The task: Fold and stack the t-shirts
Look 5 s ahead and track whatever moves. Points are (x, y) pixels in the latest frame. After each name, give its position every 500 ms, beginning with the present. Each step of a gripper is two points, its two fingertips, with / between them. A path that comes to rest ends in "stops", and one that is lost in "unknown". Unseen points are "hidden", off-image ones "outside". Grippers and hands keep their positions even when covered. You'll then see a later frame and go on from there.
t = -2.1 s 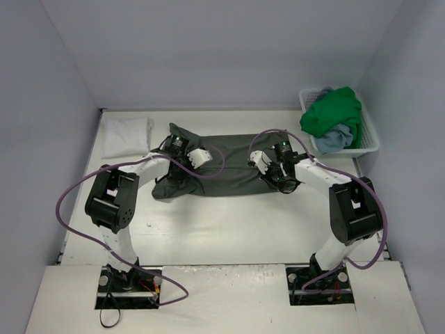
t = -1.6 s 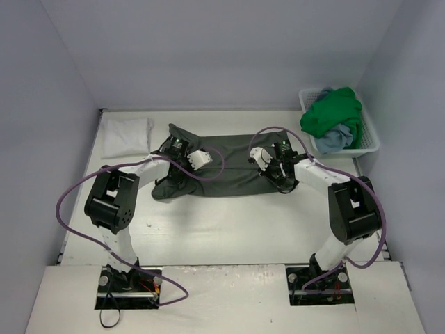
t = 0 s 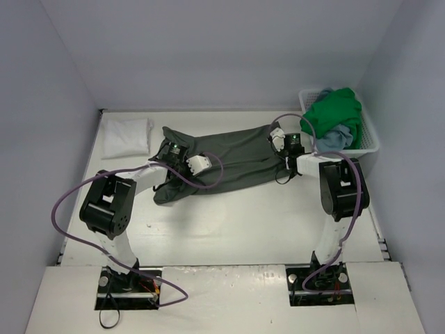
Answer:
dark gray t-shirt: (222, 162) (222, 162) (222, 163) (221, 164) (222, 166) (221, 171) (218, 178) (216, 182) (213, 188) stops
robot's left gripper: (181, 178)/(181, 179) (181, 178)/(181, 178) (176, 170)/(179, 175) (178, 171)/(180, 174) (181, 181)/(181, 181) (177, 194)/(177, 194) (177, 196)/(177, 196) (175, 208)/(175, 208) (173, 203)/(177, 217) (176, 167)/(185, 184) (163, 156)/(176, 169)
robot's right gripper: (293, 160)/(293, 160) (296, 161)/(296, 161) (285, 156)/(285, 156) (264, 168)/(264, 168) (271, 180)/(271, 180) (276, 186)/(276, 186) (273, 191)/(273, 191) (271, 195)/(271, 195) (271, 197)/(273, 193) (264, 162)/(268, 157) (260, 147)/(268, 140)

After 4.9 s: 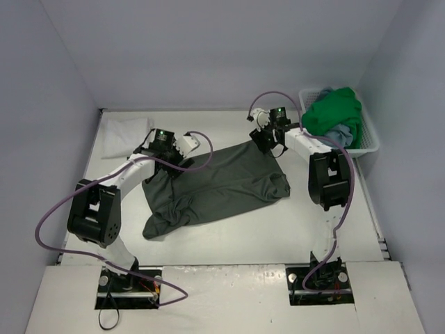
dark gray t-shirt: (213, 190) (213, 190) (213, 189) (214, 189) (218, 188) (219, 186) (219, 187) (219, 187) (219, 189) (220, 191) (221, 195)
robot's left gripper: (165, 157)/(177, 171) (156, 152)/(170, 165) (151, 153)/(165, 165) (153, 157)/(166, 168) (157, 152)/(170, 162) (173, 154)/(175, 156) (174, 155)/(174, 155) (171, 155)/(171, 155) (172, 160)/(172, 160) (169, 164)/(169, 164) (166, 176)/(166, 176)
robot's right gripper: (260, 149)/(268, 142) (260, 143)/(267, 138) (258, 141)/(259, 141) (262, 146)/(262, 146) (273, 152)/(273, 152) (273, 154)/(273, 154) (273, 155)/(273, 155) (276, 157)/(276, 157) (278, 160)/(278, 160) (279, 160)/(279, 160) (284, 161)/(284, 161)

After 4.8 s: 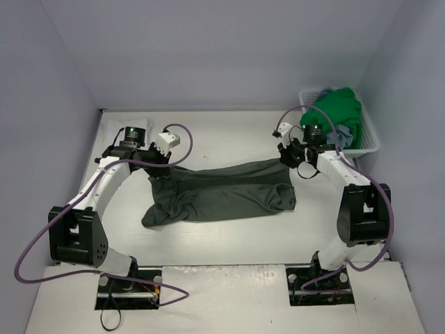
dark gray t-shirt: (220, 193) (222, 197) (221, 198) (220, 199) (220, 199) (220, 199) (220, 199) (220, 199) (221, 196) (228, 190) (243, 196)
robot's left gripper: (168, 173)/(168, 173) (166, 187)/(166, 187) (163, 200)/(164, 201) (161, 202)/(163, 206) (164, 192)/(166, 194) (170, 193)/(171, 195) (170, 193)/(171, 195) (172, 200)/(172, 200) (175, 190)/(175, 190) (187, 156)/(193, 160) (212, 153)/(220, 161)
robot's right gripper: (281, 161)/(281, 161) (286, 163)/(286, 163) (287, 170)/(288, 169) (289, 176)/(291, 174) (286, 180)/(287, 179) (278, 189)/(278, 189) (274, 206)/(274, 206) (274, 206)/(274, 206) (272, 208)/(272, 208) (254, 225)/(254, 225) (239, 230)/(239, 230)

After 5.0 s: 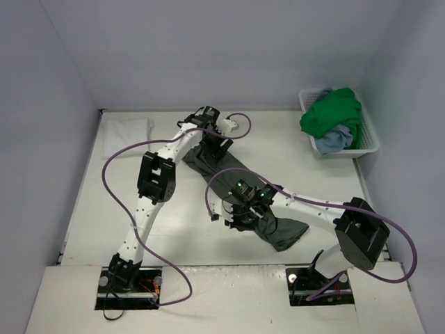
dark gray t-shirt: (243, 196) (244, 199) (244, 199) (244, 199) (244, 199) (240, 197) (233, 194) (226, 188) (223, 191) (220, 192) (219, 191)
robot's left gripper: (212, 152)/(220, 160) (199, 136)/(212, 148) (204, 158)/(205, 158) (206, 170)/(206, 170) (206, 172)/(206, 172) (208, 159)/(214, 163) (211, 152)/(223, 156) (211, 151)/(224, 154) (206, 147)/(220, 151) (203, 147)/(218, 152) (190, 121)/(207, 128)
robot's right gripper: (239, 230)/(239, 230) (247, 208)/(247, 208) (259, 199)/(259, 199) (270, 208)/(270, 208) (266, 217)/(266, 217) (256, 220)/(256, 220) (239, 220)/(239, 220) (224, 211)/(224, 211) (222, 222)/(222, 222) (225, 216)/(226, 212) (228, 211)/(229, 206)

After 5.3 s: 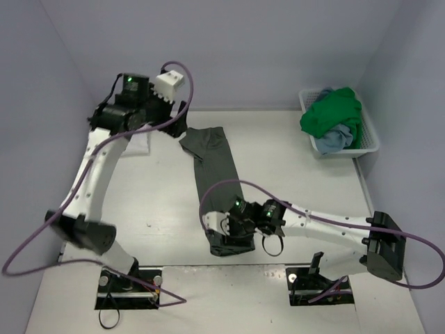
dark gray t-shirt: (219, 191) (219, 191) (219, 191) (216, 191) (214, 187) (213, 179) (212, 176) (211, 175) (211, 174) (211, 172) (212, 164)
robot's left gripper: (166, 118)/(185, 130) (129, 153)/(151, 165) (131, 159)/(153, 171) (126, 164)/(149, 175) (126, 168)/(149, 179) (124, 169)/(147, 178) (125, 167)/(147, 176) stops
robot's right gripper: (234, 240)/(234, 228) (244, 253)/(240, 233) (236, 260)/(231, 242) (226, 253)/(224, 248) (224, 251)/(224, 250) (219, 233)/(219, 232) (214, 190)/(214, 189) (213, 185)/(213, 185) (212, 172)/(212, 171) (215, 176)/(215, 169) (216, 164)/(218, 157)

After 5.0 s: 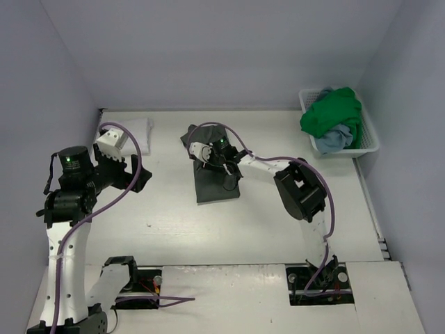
dark gray t-shirt: (212, 164) (212, 164) (212, 164) (212, 164) (212, 163) (211, 163) (211, 162) (213, 166) (216, 176) (218, 188) (217, 190)
robot's right gripper: (216, 164)/(218, 157) (219, 150)/(223, 143) (220, 153)/(224, 146) (216, 209)/(218, 197) (223, 215)/(224, 202) (221, 208)/(223, 195) (217, 198)/(219, 186) (217, 193)/(217, 192) (226, 206)/(226, 205) (225, 216)/(225, 216) (221, 205)/(221, 205)

